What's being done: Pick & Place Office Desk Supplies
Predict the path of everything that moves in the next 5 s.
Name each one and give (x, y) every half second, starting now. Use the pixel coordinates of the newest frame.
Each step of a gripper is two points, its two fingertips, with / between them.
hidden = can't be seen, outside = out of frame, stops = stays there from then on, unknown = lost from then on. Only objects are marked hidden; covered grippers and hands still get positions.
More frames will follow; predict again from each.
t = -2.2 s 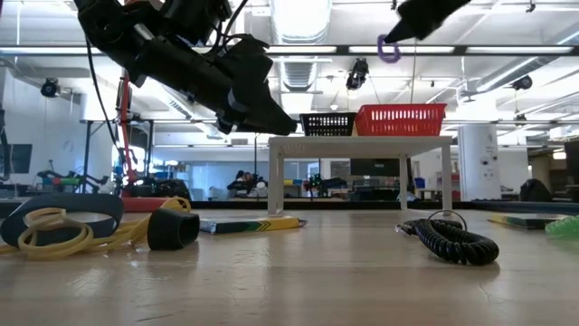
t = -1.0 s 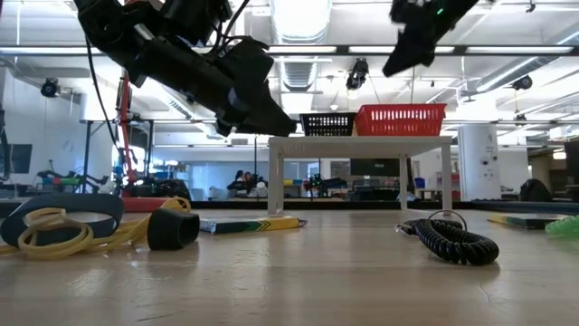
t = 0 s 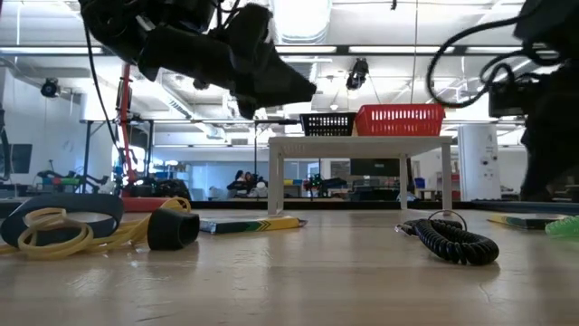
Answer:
yellow and green crayon box: (528, 221) (528, 221) (511, 222) (467, 224) (450, 225) (450, 225) (437, 225) (434, 225) (434, 225) (436, 224) (441, 223)
black coil keychain: (430, 228) (430, 228) (424, 229) (410, 230) (404, 230) stops
robot's left gripper: (313, 98)/(317, 90) (324, 81)/(326, 72) (321, 86)/(324, 77) (320, 111)/(321, 99) (373, 176)/(373, 176) (414, 216)/(414, 215) (408, 199)/(408, 199) (375, 221)/(376, 221) (388, 233)/(389, 233) (388, 233)/(388, 233) (391, 229)/(392, 228)
robot's right gripper: (526, 195)/(526, 195) (479, 201)/(479, 200) (489, 213)/(489, 213) (408, 171)/(408, 171) (486, 195)/(494, 211) (465, 212)/(483, 234) (455, 218)/(473, 238) (456, 216)/(474, 236) (452, 222)/(470, 241) (435, 202)/(451, 223) (425, 177)/(439, 200)

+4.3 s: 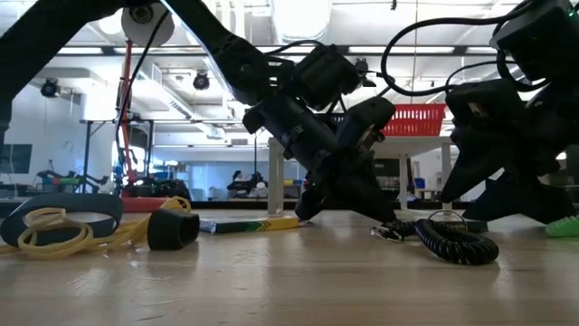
yellow and green crayon box: (434, 225) (439, 223) (444, 222) (438, 220) (424, 200) (403, 154) (391, 128) (371, 101) (333, 69) (322, 93) (326, 111)
robot's left gripper: (388, 233)/(388, 233) (388, 232)/(388, 232) (400, 221)/(400, 221) (400, 213)/(401, 213) (344, 173)/(344, 173) (348, 142)/(352, 132) (374, 126)/(386, 99) (366, 124)/(368, 121) (335, 63)/(337, 61) (323, 105)/(324, 104) (327, 111)/(328, 108)
robot's right gripper: (439, 210)/(456, 231) (427, 186)/(442, 208) (437, 197)/(452, 215) (447, 217)/(449, 219) (436, 190)/(436, 190) (414, 137)/(414, 137) (404, 116)/(404, 116) (411, 123)/(411, 123) (416, 134)/(416, 135) (414, 129)/(414, 130) (414, 129)/(414, 129)

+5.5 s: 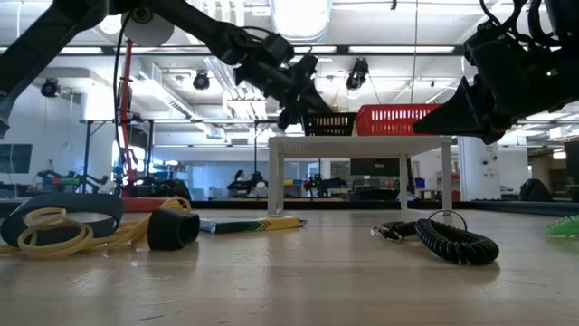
black coil keychain: (404, 230) (404, 230) (404, 230) (404, 230) (409, 230) (411, 200) (394, 78) (365, 80) hidden hidden hidden
yellow rubber band: (54, 234) (54, 234) (54, 234) (54, 234) (54, 234) (54, 234) (54, 234) (54, 234) (54, 234) (54, 234) (65, 225)
dark looped strap: (62, 220) (62, 220) (62, 220) (62, 220) (62, 220) (62, 220) (62, 220) (62, 220) (62, 220) (62, 220) (72, 211)
robot's left gripper: (327, 120)/(331, 113) (327, 101)/(333, 94) (338, 70)/(339, 62) (370, 92)/(378, 81) (348, 114)/(357, 102) (342, 122)/(351, 112) (323, 100)/(331, 95) (307, 118)/(315, 114) (312, 116)/(320, 112) (295, 75)/(300, 66) (111, 146)/(92, 134)
robot's right gripper: (413, 130)/(413, 130) (413, 130)/(413, 130) (414, 136)/(414, 137) (427, 142)/(419, 148) (443, 208)/(408, 206) (434, 232)/(431, 232) (377, 52)/(376, 53) (375, 118)/(375, 118) (367, 90)/(370, 95) outside/(390, 14) (406, 49)/(397, 63)

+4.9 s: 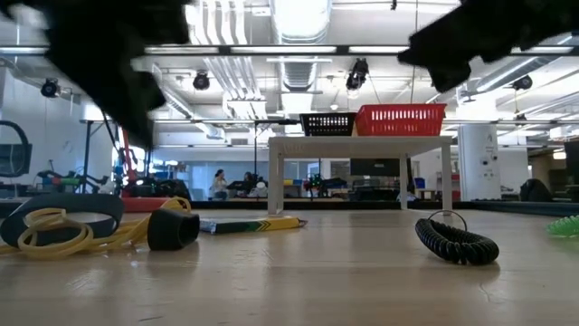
yellow rubber band: (54, 234) (110, 190) (166, 147) (222, 104) (306, 155) (351, 188) (371, 211) (382, 220) (387, 219) (450, 179) (380, 76)
dark looped strap: (62, 220) (112, 177) (161, 133) (210, 90) (294, 143) (338, 179) (356, 203) (364, 213) stops
robot's left gripper: (153, 147)/(143, 137) (101, 181)/(68, 172) (86, 226)/(80, 226) (234, 108)/(234, 107) (329, 133)/(329, 132) (354, 161)/(362, 155) (312, 171)/(324, 165) (310, 180)/(323, 172) stops
robot's right gripper: (411, 43)/(401, 57) (384, 85)/(378, 93) (353, 90)/(348, 95) (344, 110)/(343, 115) (385, 96)/(383, 102) (385, 108)/(382, 114) (373, 178)/(373, 181) (382, 207)/(382, 207) (400, 221)/(400, 221) (432, 142)/(432, 142) (379, 54)/(379, 54)

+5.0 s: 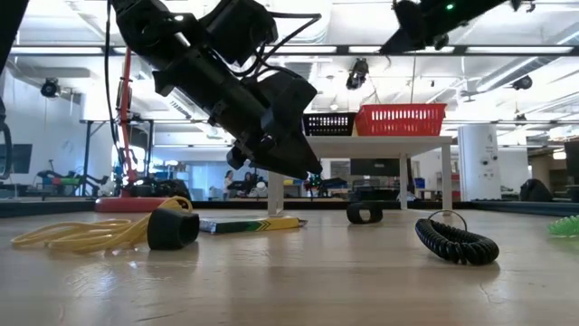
yellow rubber band: (380, 76) (392, 89) (404, 92) hidden hidden hidden hidden hidden hidden hidden hidden
dark looped strap: (365, 213) (365, 213) (365, 213) (365, 213) (365, 213) (365, 213) (365, 213) (384, 134) (393, 80) (406, 92) (403, 95)
robot's left gripper: (308, 176)/(321, 171) (307, 178)/(319, 173) (303, 180)/(315, 176) (303, 179)/(316, 176) (296, 187)/(308, 184) (297, 184)/(309, 181) (296, 184)/(308, 181) stops
robot's right gripper: (379, 54)/(379, 54) (377, 58)/(377, 58) (392, 74)/(392, 74) (397, 69)/(398, 72) (408, 77)/(400, 87) (375, 172)/(368, 173) (363, 216)/(362, 216) (377, 114)/(377, 114) (391, 77)/(391, 77) (406, 80)/(409, 79) (400, 96)/(403, 95)

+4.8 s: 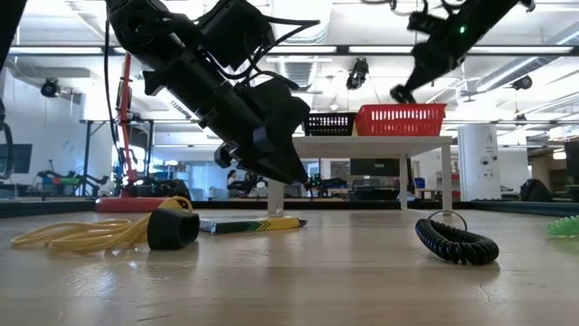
green coil keychain: (566, 227) (566, 227) (566, 227) (560, 220) (531, 185) (501, 150) (427, 93) (383, 87) (394, 118) hidden hidden
robot's left gripper: (294, 181)/(307, 179) (296, 179)/(309, 177) (296, 179)/(309, 177) (301, 173)/(313, 172) (308, 165)/(321, 162) (308, 166)/(321, 162) (306, 167)/(319, 164) (305, 169)/(318, 166) (303, 170)/(316, 168) (303, 170)/(316, 168) (302, 175)/(315, 172)
robot's right gripper: (404, 92)/(408, 91) (399, 88)/(403, 89) (457, 49)/(441, 70) outside outside/(574, 210) outside (407, 78)/(405, 80) (385, 91)/(386, 91) (373, 121)/(375, 123) (373, 91)/(374, 97) (427, 47)/(417, 58)

